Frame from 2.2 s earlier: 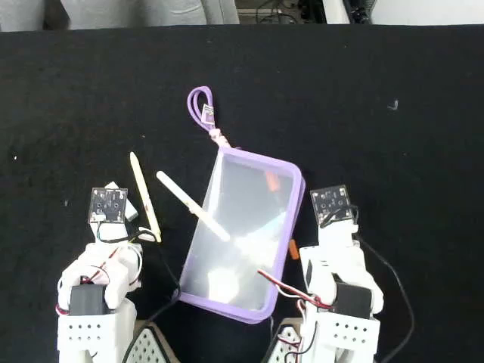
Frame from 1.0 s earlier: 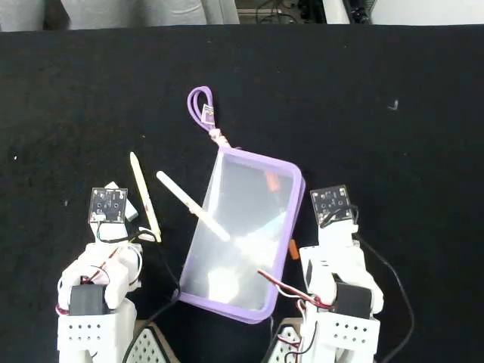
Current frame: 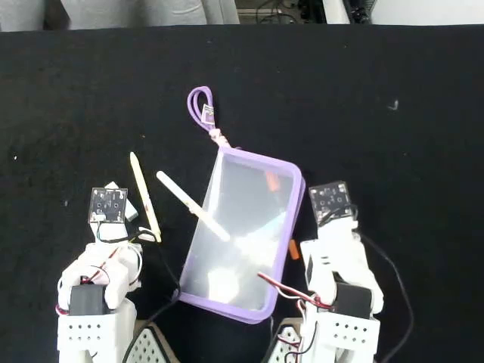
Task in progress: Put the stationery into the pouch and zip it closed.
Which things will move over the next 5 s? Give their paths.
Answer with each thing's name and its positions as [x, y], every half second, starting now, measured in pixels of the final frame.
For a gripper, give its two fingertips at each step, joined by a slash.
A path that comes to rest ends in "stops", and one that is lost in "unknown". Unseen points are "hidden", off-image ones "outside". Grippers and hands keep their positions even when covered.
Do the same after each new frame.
purple mesh zipper pouch: [242, 235] [242, 235] [242, 235] [242, 235] [242, 235] [242, 235] [241, 233] [236, 198] [237, 170] [237, 142] [235, 123]
green and white glue stick: [260, 235] [260, 235] [260, 235] [260, 235] [260, 235] [260, 235] [260, 235] [258, 226] [244, 205] [231, 184] [221, 169]
right gripper: [322, 213]/[330, 211] [321, 194]/[334, 191] [270, 160]/[291, 153] [217, 127]/[238, 118] [208, 139]/[228, 130] [214, 140]/[223, 135] [212, 126]/[221, 121] [207, 73]/[218, 69] [216, 49]/[229, 44] [225, 25]/[240, 19] [244, 26]/[260, 20]

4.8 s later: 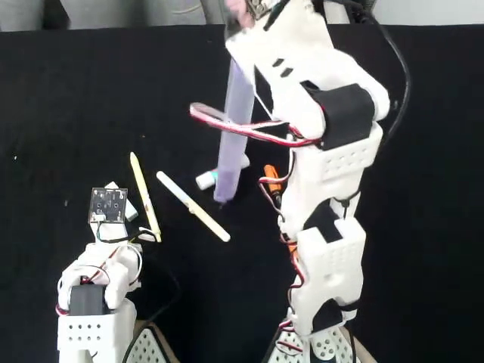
purple mesh zipper pouch: [237, 125] [232, 119] [234, 172] [244, 182] [237, 169] [233, 160] [232, 156] [234, 148] [235, 140] [239, 132] [239, 132]
left gripper: [113, 219]/[121, 220] [113, 219]/[121, 220] [113, 219]/[121, 220] [113, 219]/[121, 220] [115, 219]/[123, 220] [128, 218]/[137, 221] [155, 214]/[169, 222] [165, 198]/[184, 207] [174, 182]/[199, 191] [167, 158]/[195, 163] [193, 185]/[216, 200]
right gripper: [231, 11]/[247, 5] [263, 50]/[278, 44] [246, 155]/[259, 147] [209, 200]/[219, 190] [200, 196]/[210, 186] [196, 192]/[208, 183] [196, 185]/[208, 175] [200, 172]/[213, 162] [205, 159]/[218, 149] stops

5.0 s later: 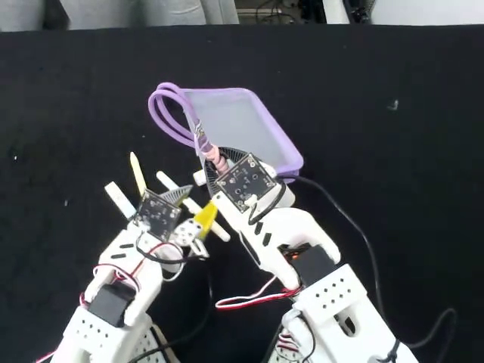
purple mesh zipper pouch: [239, 132] [239, 132] [240, 131] [240, 131] [237, 128] [231, 123] [234, 127] [222, 126] [214, 128] [205, 131] [210, 134]
left gripper: [193, 185]/[216, 200] [197, 181]/[219, 199] [194, 178]/[218, 197] [192, 175]/[218, 194] [192, 172]/[212, 186] [192, 167]/[200, 170] [174, 159]/[181, 162] [159, 156]/[166, 159] [153, 159]/[159, 161] [146, 161]/[152, 163] [147, 164]/[167, 168]
right gripper: [206, 158]/[220, 147] [206, 158]/[220, 147] [206, 158]/[220, 147] [206, 158]/[220, 147] [206, 160]/[220, 149] [210, 162]/[222, 152] [229, 157]/[241, 149] [244, 150]/[257, 143] [257, 149]/[270, 142] [269, 147]/[282, 141] [274, 147]/[287, 141]

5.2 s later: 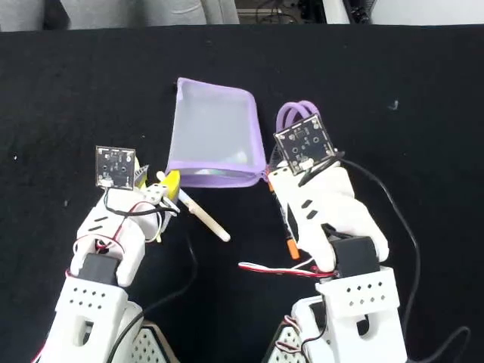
purple mesh zipper pouch: [216, 135] [219, 131] [222, 126] [222, 121] [210, 115] [185, 107] [158, 99] [132, 90] [125, 96] [125, 100] [126, 101]
left gripper: [149, 165]/[178, 170] [154, 158]/[183, 165] [159, 150]/[187, 161] [164, 145]/[183, 153] [159, 133]/[169, 138] [138, 115]/[144, 118] [111, 100]/[118, 102] [85, 85]/[92, 85] [78, 94]/[85, 94] [79, 98]/[85, 98] [81, 103]/[87, 103]
right gripper: [275, 147]/[287, 141] [275, 147]/[287, 141] [275, 148]/[287, 142] [275, 148]/[287, 142] [276, 147]/[289, 142] [274, 152]/[295, 141] [266, 168]/[304, 142] [258, 184]/[312, 142] [259, 162]/[298, 145] [259, 174]/[288, 164] [265, 185]/[282, 179]

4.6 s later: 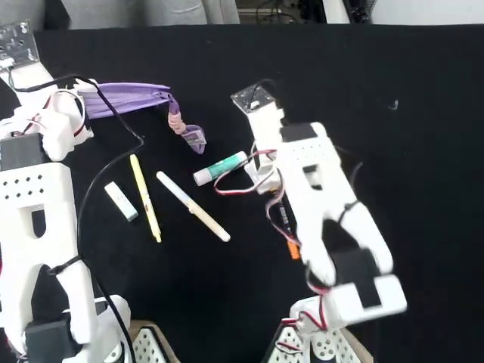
purple mesh zipper pouch: [125, 100] [126, 101] [136, 101] [147, 101] [185, 89] [203, 96] [214, 100] stops
orange and black marker: [282, 212] [282, 212] [288, 203] [293, 194] [298, 143] [289, 104] [269, 82] [239, 90] [222, 101] [209, 108] [212, 99]
left gripper: [79, 98]/[85, 98] [82, 104]/[88, 104] [92, 103]/[98, 103] [101, 101]/[107, 101] [134, 87]/[140, 88] [155, 96]/[161, 97] [168, 101]/[174, 103] [169, 101]/[175, 102] [170, 102]/[176, 104] stops
right gripper: [260, 176]/[287, 167] [266, 187]/[281, 182] [273, 174]/[285, 170] [279, 161]/[290, 158] [285, 101]/[299, 99] [275, 60]/[294, 55] [255, 43]/[277, 35] [228, 67]/[250, 56] [211, 91]/[232, 78] [194, 104]/[214, 91] [199, 91]/[216, 80]

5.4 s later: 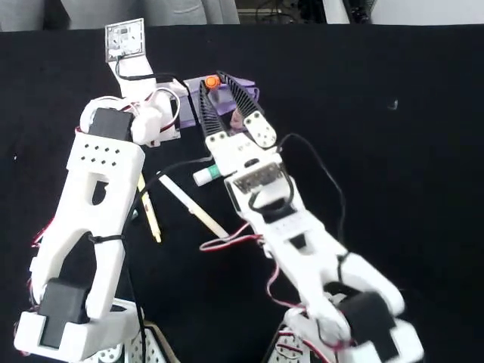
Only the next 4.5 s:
purple mesh zipper pouch: [217, 101] [200, 101] [182, 102] [152, 94] [138, 90] [130, 76] [125, 75] [92, 70] [89, 71] [86, 71]
orange and black marker: [214, 91] [195, 98] [175, 104] [138, 100] [113, 98] [103, 95] [93, 88] [64, 88] [61, 89] [58, 90]
left gripper: [172, 107]/[178, 108] [154, 104]/[160, 105] [137, 101]/[143, 102] [107, 92]/[113, 92] [92, 79]/[98, 79] [85, 56]/[91, 56] [82, 61]/[88, 61] [48, 64]/[54, 63] [45, 64]/[51, 63] [41, 64]/[47, 63]
right gripper: [202, 80]/[218, 71] [218, 67]/[248, 52] [234, 54]/[278, 33] [228, 85]/[266, 63] [222, 135]/[255, 116] [214, 143]/[244, 124] [210, 152]/[239, 133] [182, 182]/[207, 160] [180, 190]/[198, 173] [177, 198]/[190, 186]

